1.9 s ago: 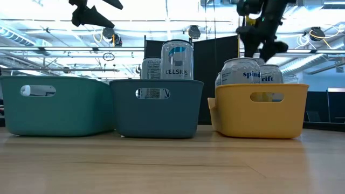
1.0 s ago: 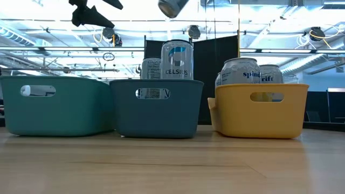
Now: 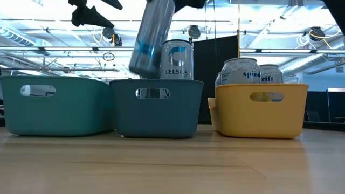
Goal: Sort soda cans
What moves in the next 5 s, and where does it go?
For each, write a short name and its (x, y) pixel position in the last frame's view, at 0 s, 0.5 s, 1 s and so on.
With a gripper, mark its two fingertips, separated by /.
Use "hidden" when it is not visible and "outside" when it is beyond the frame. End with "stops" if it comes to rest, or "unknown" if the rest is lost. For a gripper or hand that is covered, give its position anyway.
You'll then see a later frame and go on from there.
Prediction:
white Celsius can: (153, 36) (149, 63) (147, 85) stops
robot's left gripper: (114, 26)/(122, 9) (115, 26)/(122, 7) (115, 26)/(122, 7) (115, 26)/(121, 5) (115, 25)/(121, 5) (115, 25)/(121, 5) (115, 25)/(121, 5) (116, 25)/(121, 4) (112, 27)/(118, 8) (113, 23)/(119, 3) (114, 21)/outside
robot's right gripper: (150, 1)/(164, 17) (142, 34)/(157, 45) (137, 48)/(152, 57) (136, 45)/(151, 56) (135, 44)/(151, 56) (144, 18)/(162, 35) outside/(208, 5) outside outside outside outside

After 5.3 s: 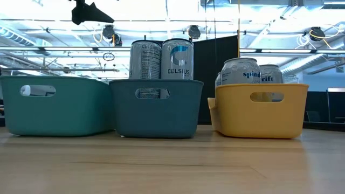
blue and silver Red Bull can: hidden hidden hidden hidden hidden hidden hidden hidden hidden (253, 11) (178, 0)
robot's left gripper: (114, 21)/outside (114, 21)/outside (114, 21)/outside (114, 21)/outside (114, 21)/outside (114, 21)/outside (115, 20)/(119, 0) (115, 19)/(116, 0) (114, 15)/outside (127, 7)/outside (126, 2)/outside
robot's right gripper: outside outside outside outside outside outside outside outside outside outside/(295, 5) outside

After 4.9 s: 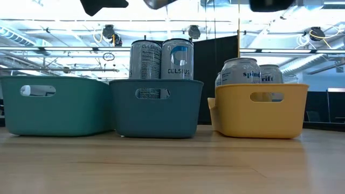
blue and silver Red Bull can: (178, 0) hidden hidden (111, 0) (111, 0) (110, 0) (111, 0) (111, 3) (93, 22) (103, 58) (111, 82)
robot's left gripper: (128, 5)/outside outside outside (117, 5)/outside (120, 3)/outside (120, 3)/outside (120, 4)/outside (119, 14)/outside (95, 32)/(104, 20) (105, 63)/(117, 55) (109, 89)/(123, 83)

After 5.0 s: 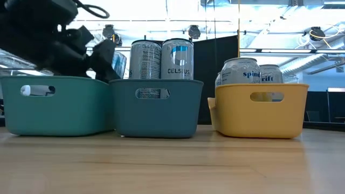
blue and silver Red Bull can: (111, 82) (111, 93) (109, 96) (107, 96) (105, 97) stops
green plastic bin: (59, 106) (61, 106) (68, 106) stops
robot's left gripper: (109, 89)/(123, 83) (111, 100)/(126, 94) (111, 99)/(127, 96) (110, 99)/(128, 95) (111, 96)/(128, 92) (114, 62)/(129, 57) (112, 30)/(122, 13) (114, 21)/outside (121, 3)/outside stops

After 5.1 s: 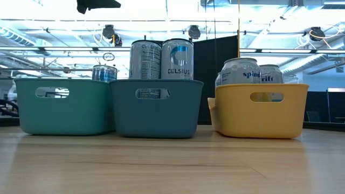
blue and silver Red Bull can: hidden hidden hidden (229, 0) (227, 34) (225, 69) (219, 74) (215, 76) (211, 74) (207, 73) (203, 75)
robot's left gripper: (121, 4)/outside (122, 4)/outside outside outside (114, 4)/outside (112, 8)/outside stops
robot's right gripper: outside outside outside outside (220, 14)/(237, 32) (225, 35)/(243, 48) (214, 40)/(237, 53) (210, 40)/(238, 51) (204, 38)/(234, 50) (200, 34)/(231, 49) (198, 35)/(230, 49)

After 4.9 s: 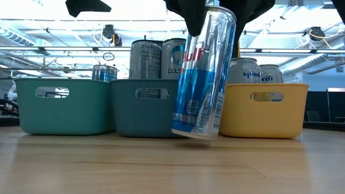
blue and silver Red Bull can: (204, 73) (200, 81) (196, 81) (196, 81) (196, 81) (196, 81) (196, 81) (196, 81) (197, 81) (198, 82) (201, 81)
robot's left gripper: (111, 9)/outside (111, 9)/outside (111, 9)/outside (115, 10)/outside outside outside (204, 9)/outside (206, 24)/outside (202, 36)/(222, 9) (202, 35)/(224, 8) (211, 32)/outside
robot's right gripper: (199, 35)/(230, 49) (194, 32)/(232, 49) outside/(229, 28) outside outside outside/(336, 25) outside/(335, 31) outside/(338, 31) outside/(342, 31) outside/(342, 32) outside/(343, 29)

